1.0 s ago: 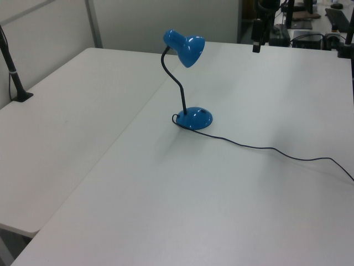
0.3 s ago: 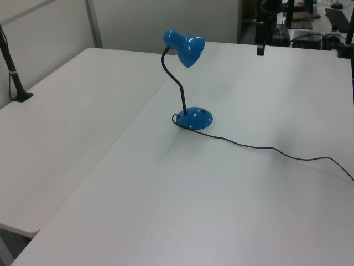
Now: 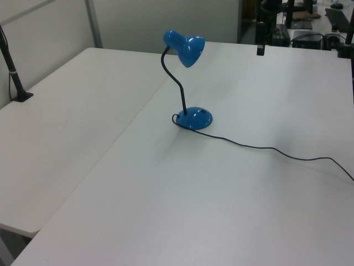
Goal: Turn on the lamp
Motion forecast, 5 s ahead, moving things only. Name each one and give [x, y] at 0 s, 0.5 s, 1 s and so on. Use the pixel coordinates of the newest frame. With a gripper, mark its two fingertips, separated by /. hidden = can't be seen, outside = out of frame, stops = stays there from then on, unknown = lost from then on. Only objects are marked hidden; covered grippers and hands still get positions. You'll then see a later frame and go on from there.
gripper: [268, 45]/[261, 55] [267, 45]/[263, 55] [267, 53]/[270, 63] [251, 75]/[251, 81] [228, 89]/[228, 90] [219, 93]/[219, 93] [213, 98]/[213, 99] [209, 102]/[209, 102] [206, 108]/[206, 108] [205, 108]/[205, 108] [203, 110]/[203, 110]

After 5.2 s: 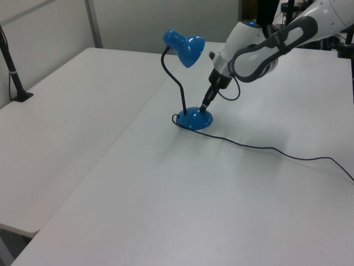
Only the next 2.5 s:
gripper: [203, 110]/[203, 110] [202, 110]/[202, 111] [215, 116]/[215, 116] [246, 107]/[246, 108] [270, 60]/[269, 65] [277, 35]/[272, 44]

